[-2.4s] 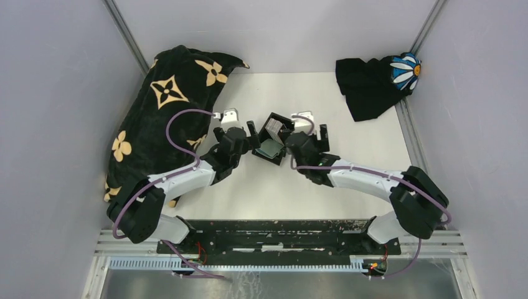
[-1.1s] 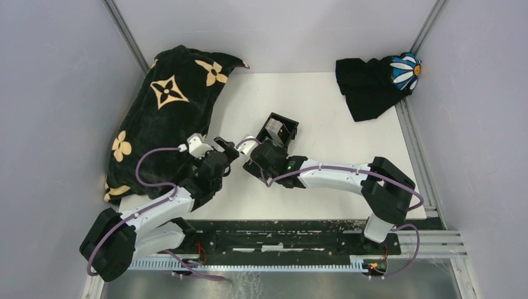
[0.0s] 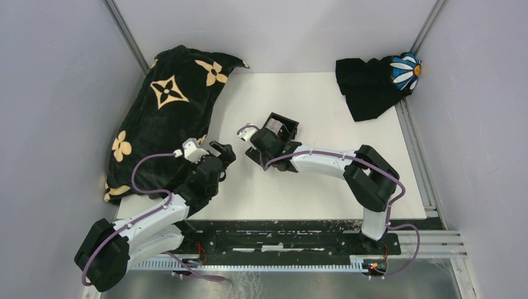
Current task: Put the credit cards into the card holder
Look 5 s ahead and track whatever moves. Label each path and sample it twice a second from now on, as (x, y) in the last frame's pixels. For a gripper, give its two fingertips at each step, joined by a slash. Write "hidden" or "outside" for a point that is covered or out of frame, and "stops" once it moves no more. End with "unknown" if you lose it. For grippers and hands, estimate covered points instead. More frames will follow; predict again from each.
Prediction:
green card holder: hidden hidden hidden hidden hidden (278, 155) (273, 160) (267, 166) (264, 168) stops
robot's left gripper: (213, 157)/(228, 145) (214, 157)/(229, 145) (214, 158)/(229, 146) (223, 153)/(238, 141) (238, 148)/(251, 137) (232, 155)/(242, 153) (242, 156)/(254, 162) (251, 157)/(261, 166) (265, 160)/(267, 166) (265, 164)/(265, 164) (264, 163)/(264, 163)
robot's right gripper: (264, 157)/(274, 145) (268, 156)/(274, 148) (271, 148)/(271, 148) (275, 141)/(275, 141) (274, 155)/(274, 155) (282, 159)/(282, 159) (278, 164)/(278, 164) (272, 169)/(272, 169) (272, 168)/(272, 168) (274, 165)/(274, 165) (273, 156)/(278, 155)

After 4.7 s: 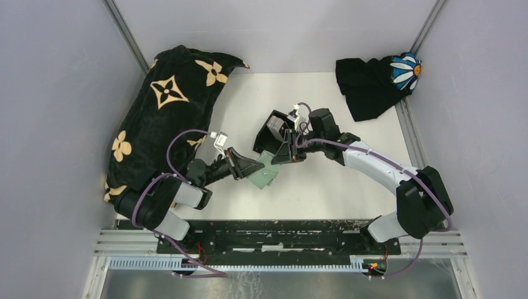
green card holder: (265, 169) (262, 173) (258, 176) (257, 179) (255, 182) (253, 183) (253, 183) (253, 183) hidden hidden (263, 176)
robot's left gripper: (264, 164)/(264, 164) (261, 163)/(261, 163) (255, 172)/(255, 172) (248, 179)/(257, 174) (242, 180)/(250, 176) (240, 184)/(243, 182) (241, 184)/(244, 182) (242, 183)/(245, 182) (244, 182)/(248, 180) (247, 178)/(252, 175) (253, 174)/(256, 172)
robot's right gripper: (272, 161)/(275, 162) (272, 159)/(280, 157) (275, 164)/(283, 161) (271, 176)/(281, 170) (264, 177)/(273, 170) (254, 179)/(264, 171) (255, 181)/(264, 172) (255, 179)/(263, 172) (256, 177)/(261, 173) (260, 173)/(261, 172) (265, 171)/(265, 171)

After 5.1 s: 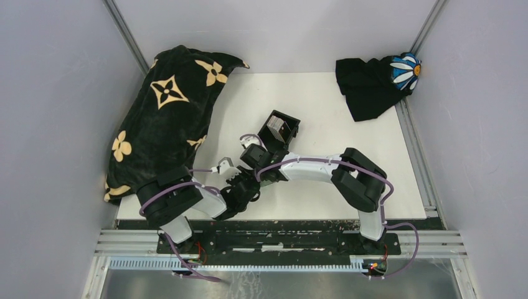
robot's left gripper: (254, 173)/(256, 172) (258, 170)/(258, 170) (258, 170)/(258, 170) (257, 171)/(257, 171) (258, 171)/(258, 171) (257, 171)/(257, 171) (255, 172)/(255, 172) (247, 175)/(252, 172) (239, 170)/(250, 165) (237, 151)/(249, 146) (244, 145)/(255, 141)
robot's right gripper: (266, 171)/(266, 171) (269, 167)/(269, 167) (266, 167)/(274, 162) (268, 166)/(274, 162) (272, 164)/(273, 163) (280, 161)/(280, 161) (288, 162)/(291, 162) (291, 159)/(298, 157) (279, 129)/(294, 126) (279, 118)/(293, 118) (287, 122)/(297, 122)

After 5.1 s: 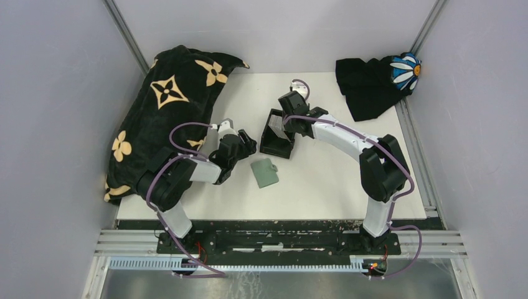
black plastic bin: (280, 133) (280, 134) (281, 134) (285, 133) (290, 132) stops
robot's left gripper: (245, 146)/(255, 142) (250, 145)/(259, 142) (255, 146)/(263, 144) (261, 145)/(268, 143) (267, 140)/(274, 138) stops
robot's right gripper: (288, 124)/(298, 125) (299, 133)/(305, 133) (302, 134)/(309, 134) (293, 124)/(306, 123) (285, 124)/(298, 123) (289, 122)/(301, 122) (287, 120)/(297, 121) (286, 119)/(293, 120) stops

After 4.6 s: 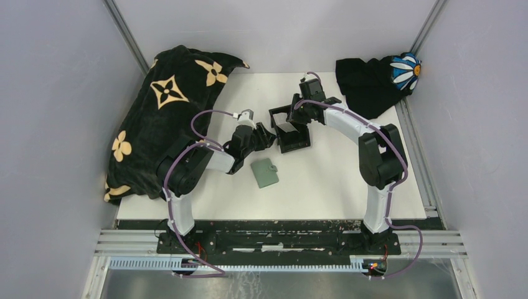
black credit card: hidden hidden (293, 121) (293, 122) (294, 125) (294, 135) (292, 152) (288, 171) (284, 176) (284, 177) (283, 167)
robot's left gripper: (268, 138)/(276, 136) (268, 137)/(276, 136) (269, 137)/(276, 136) (269, 137)/(276, 136) (267, 138)/(275, 136) (262, 134)/(270, 133) (270, 147)/(277, 149) (281, 163)/(284, 168) (282, 170)/(284, 174) (284, 176)/(284, 176) (281, 161)/(281, 161)
robot's right gripper: (287, 119)/(291, 120) (287, 119)/(291, 120) (288, 118)/(291, 118) (293, 118)/(294, 118) (299, 118)/(299, 118) (302, 116)/(302, 116) (298, 152)/(298, 152) (295, 167)/(295, 167) (290, 170)/(290, 170) (291, 170)/(291, 170) (292, 158)/(301, 156)

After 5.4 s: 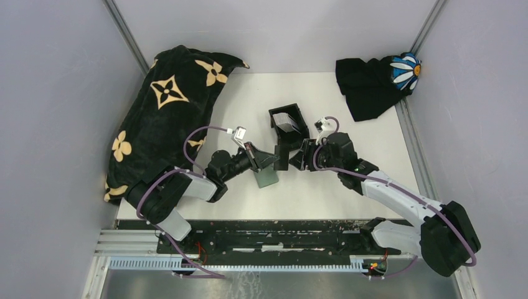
black credit card: (281, 158) (283, 157) (279, 157) (274, 162) (271, 167) (273, 168) (277, 165) stops
robot's left gripper: (279, 156)/(279, 156) (281, 155)/(281, 155) (276, 155)/(277, 154) (260, 162)/(263, 161) (254, 169)/(255, 169) (255, 171)/(256, 170) (255, 170)/(255, 170) (254, 170)/(255, 170) (250, 173)/(250, 173) stops
robot's right gripper: (289, 161)/(298, 160) (282, 158)/(287, 158) (281, 157)/(281, 157) (276, 156)/(276, 156) (271, 167)/(271, 167) (275, 168)/(275, 168) (277, 164)/(277, 164) stops

